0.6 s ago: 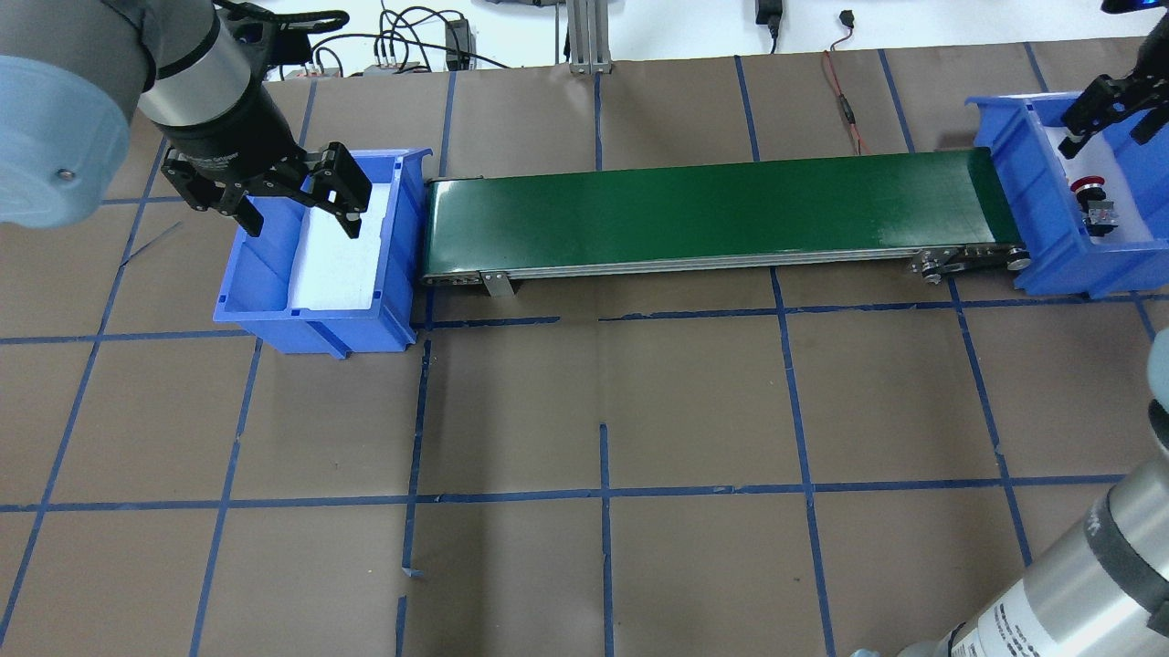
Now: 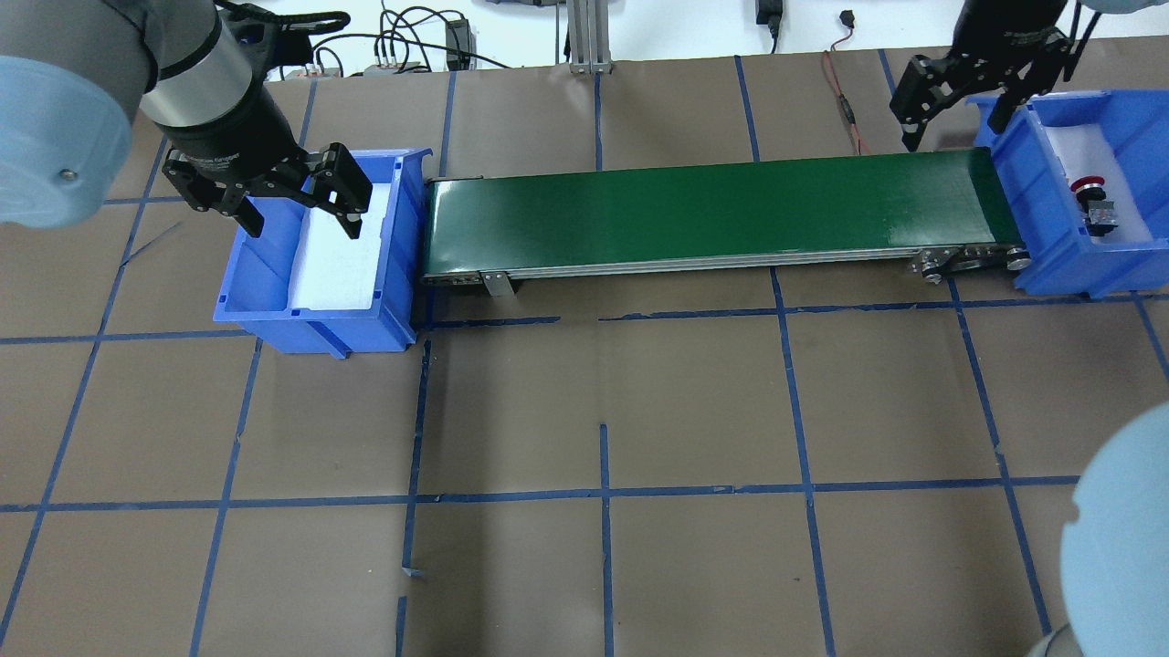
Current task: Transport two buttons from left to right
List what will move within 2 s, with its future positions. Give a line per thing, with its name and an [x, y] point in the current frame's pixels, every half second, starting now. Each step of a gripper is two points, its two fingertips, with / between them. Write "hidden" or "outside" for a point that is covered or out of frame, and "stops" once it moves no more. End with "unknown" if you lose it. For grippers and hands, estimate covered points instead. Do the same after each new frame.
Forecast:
robot's right gripper: [912, 145]/[992, 129] [794, 175]/[887, 156] [760, 192]/[853, 184] [738, 186]/[829, 182] [734, 184]/[824, 180]

